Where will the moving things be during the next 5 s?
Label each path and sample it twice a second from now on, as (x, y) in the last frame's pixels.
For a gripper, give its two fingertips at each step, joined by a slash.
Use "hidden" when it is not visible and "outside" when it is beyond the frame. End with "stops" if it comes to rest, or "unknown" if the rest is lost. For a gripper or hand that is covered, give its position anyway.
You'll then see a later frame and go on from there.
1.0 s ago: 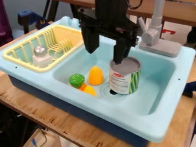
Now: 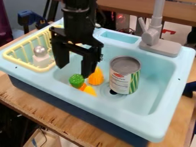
orange toy carrot piece with green top: (79, 85) (79, 85) (79, 85) (78, 85) (78, 82) (75, 62) (69, 35) (53, 23) (40, 24) (45, 25) (53, 28)
black robot gripper: (61, 68)/(85, 78) (66, 70)/(89, 79) (68, 74)/(90, 83) (66, 81)/(87, 87) (68, 78)/(84, 83) (65, 58)/(81, 62) (57, 31)/(75, 33) (41, 18)/(59, 20) (30, 19)/(47, 22) (34, 20)/(51, 23) (43, 23)/(59, 26)

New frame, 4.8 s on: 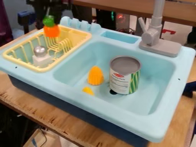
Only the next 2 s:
orange toy carrot piece with green top: (51, 27) (56, 30) (55, 31) (54, 37) (54, 40)
black robot gripper: (41, 22)/(57, 24) (47, 25)/(62, 28) (45, 27)/(61, 29) (43, 30)/(61, 32) (42, 32)/(61, 34)

